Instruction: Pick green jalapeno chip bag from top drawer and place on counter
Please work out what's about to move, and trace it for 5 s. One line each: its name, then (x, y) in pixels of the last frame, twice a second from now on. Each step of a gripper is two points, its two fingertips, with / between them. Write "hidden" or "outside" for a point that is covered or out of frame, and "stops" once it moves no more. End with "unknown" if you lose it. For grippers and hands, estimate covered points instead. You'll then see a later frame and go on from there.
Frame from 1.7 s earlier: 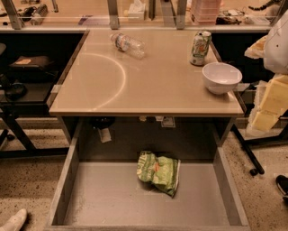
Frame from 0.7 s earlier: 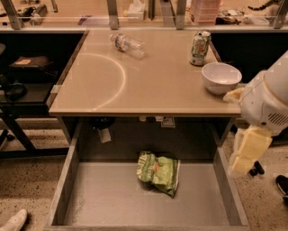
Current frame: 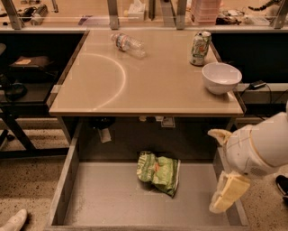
green jalapeno chip bag: (159, 172) (159, 172) (159, 172) (159, 172) (159, 172) (159, 172) (159, 172) (158, 172) (157, 174) (157, 173) (160, 163)
robot gripper: (208, 133)/(214, 210) (199, 140)/(203, 217) (195, 143)/(197, 218) (189, 142)/(188, 213) (179, 140)/(170, 200) (171, 143)/(159, 199) (167, 148)/(155, 201) (164, 153)/(153, 199) (159, 159)/(152, 188) (158, 160)/(152, 185) (161, 152)/(157, 175)

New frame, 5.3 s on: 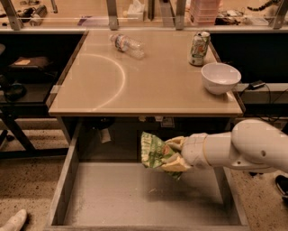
green jalapeno chip bag: (164, 154) (172, 138) (165, 113) (156, 97) (150, 87) (143, 74) (137, 62) (142, 60) (143, 62) (144, 63) (144, 65)
robot gripper: (165, 143)/(162, 167) (175, 125)/(172, 152) (168, 98)/(167, 127) (158, 79)/(161, 110) (152, 71)/(154, 100) (144, 59)/(145, 85) (137, 51)/(135, 73) (144, 51)/(140, 70) (146, 53)/(141, 70) (147, 53)/(141, 72) (146, 51)/(140, 74)

